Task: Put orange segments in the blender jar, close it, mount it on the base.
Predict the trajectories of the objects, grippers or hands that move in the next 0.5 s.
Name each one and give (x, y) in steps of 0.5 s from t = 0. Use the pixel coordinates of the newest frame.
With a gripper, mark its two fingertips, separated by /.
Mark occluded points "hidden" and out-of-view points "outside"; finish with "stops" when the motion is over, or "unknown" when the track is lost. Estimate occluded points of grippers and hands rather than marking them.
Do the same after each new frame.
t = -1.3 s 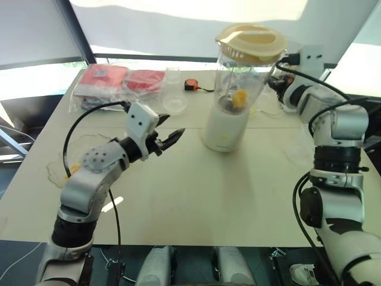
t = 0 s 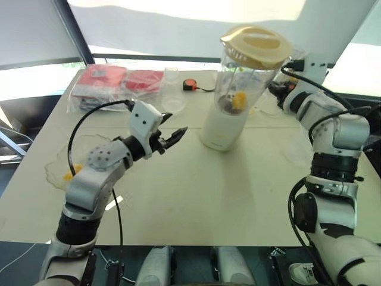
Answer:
clear blender jar with yellow lid: (250, 70) (239, 67)
right gripper: (267, 84)/(279, 77) (246, 110)/(271, 97)

